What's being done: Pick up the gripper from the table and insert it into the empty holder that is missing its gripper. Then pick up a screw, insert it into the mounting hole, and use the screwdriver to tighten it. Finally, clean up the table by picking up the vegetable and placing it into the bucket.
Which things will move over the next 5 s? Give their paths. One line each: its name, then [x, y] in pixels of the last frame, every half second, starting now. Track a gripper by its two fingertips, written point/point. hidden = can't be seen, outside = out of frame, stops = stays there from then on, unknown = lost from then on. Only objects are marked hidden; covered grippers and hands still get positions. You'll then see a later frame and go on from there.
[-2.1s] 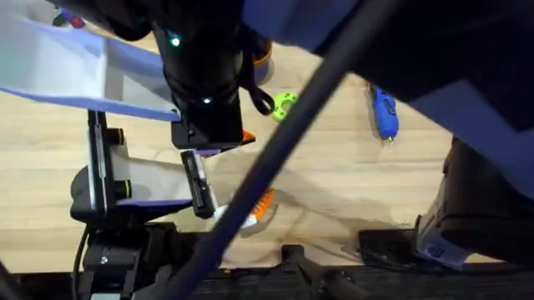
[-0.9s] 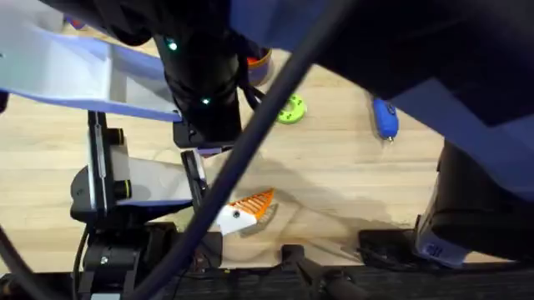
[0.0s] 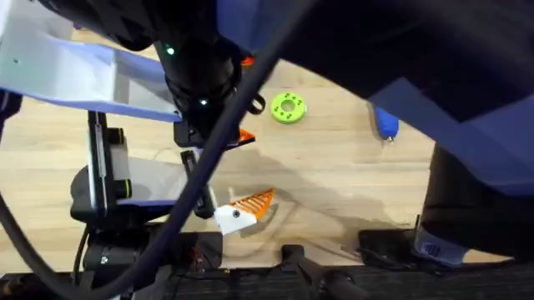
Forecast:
small black screw: hidden hidden hidden hidden hidden hidden [213, 138] [213, 138] [213, 138] [214, 142] [220, 163]
left gripper: [255, 139]/[274, 189] [255, 139]/[274, 189] [255, 139]/[274, 189] [255, 138]/[274, 188] [255, 138]/[274, 188] [255, 140]/[274, 189] [255, 140]/[274, 189] [255, 140]/[274, 189] [255, 140]/[274, 189] [257, 143]/[273, 186] [264, 161]/[265, 163]
right gripper: [214, 141]/[214, 136] [213, 141]/[213, 136] [213, 141]/[213, 136] [213, 140]/[213, 135] [213, 141]/[213, 134] [217, 153]/[219, 115] [246, 133]/[266, 88] [322, 109]/[373, 82] [386, 93]/[458, 91] [395, 91]/[466, 93] [393, 88]/[461, 91]

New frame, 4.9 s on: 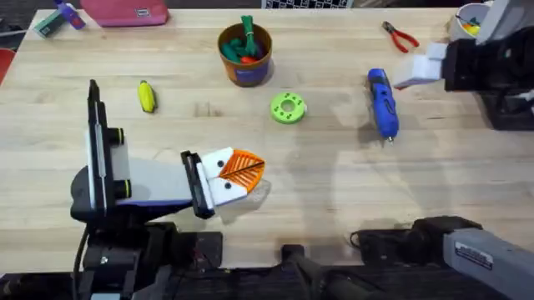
blue electric screwdriver: [383, 105] [383, 105] [383, 105] [383, 105] [383, 103] [400, 81] [418, 38] [378, 0] [290, 0] [254, 17] [226, 39]
right gripper: [395, 88]/[466, 91] [375, 89]/[426, 89] [364, 92]/[405, 93] [360, 103]/[399, 103] [371, 101]/[395, 101] [387, 76]/[413, 78] [404, 26]/[433, 28] outside outside outside outside

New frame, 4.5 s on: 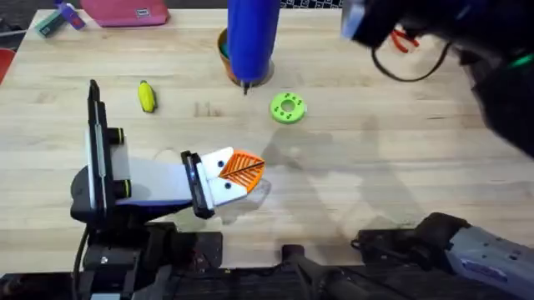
blue electric screwdriver: [254, 17] [226, 39] [197, 62] [169, 85] [174, 91] [176, 95] [175, 95] [175, 96] [173, 90] [189, 69] [248, 32]
right gripper: outside outside outside [164, 123]/[171, 78] [171, 129]/[177, 79] [176, 132]/[180, 80] [175, 131]/[179, 81] [174, 130]/[178, 82] [171, 127]/[176, 77] [181, 97]/[188, 55] [221, 20]/[236, 9]

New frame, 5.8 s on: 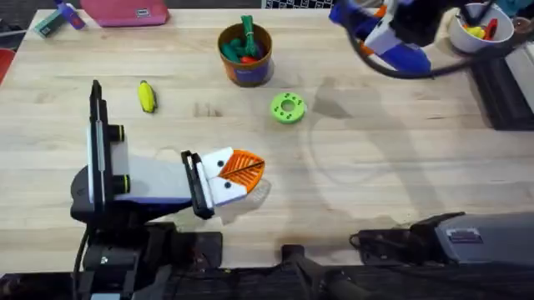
blue electric screwdriver: [381, 40] [368, 82] [364, 88] [361, 92] stops
yellow toy corn: [147, 97] [147, 97] [147, 97] [147, 97] [147, 97] [147, 97] [147, 97] [147, 97] [146, 97] [152, 70] [163, 27]
small black screw: [220, 163] [220, 163] [216, 149] [210, 136] [173, 121] [124, 107] hidden hidden hidden hidden hidden
left gripper: [264, 161]/[265, 163] [264, 161]/[265, 163] [259, 148]/[270, 177] [253, 135]/[272, 181] [218, 113]/[253, 150] [137, 88]/[205, 102] [47, 76]/[154, 70] [83, 84]/[145, 76] [129, 96]/[153, 90] [145, 69]/[160, 67] [155, 21]/[172, 19]
right gripper: [361, 51]/[378, 22] [350, 92]/[359, 73] [348, 98]/[359, 73] [351, 80]/[369, 47] [366, 36]/[393, 4] [376, 40]/[398, 24] [376, 91]/[380, 85] [371, 105]/[372, 101] [367, 108]/[368, 104] stops

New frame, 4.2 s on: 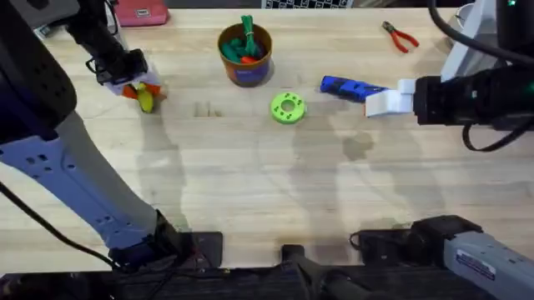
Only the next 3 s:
yellow toy corn: [145, 97] [156, 53] [167, 9] [230, 16] [229, 23] [233, 32] [236, 41]
left gripper: [139, 98]/[153, 95] [149, 50]/[165, 48] [159, 2]/[177, 0] [222, 8]/[239, 10] [221, 17]/[239, 18] [209, 17]/[241, 19] [196, 17]/[244, 20]

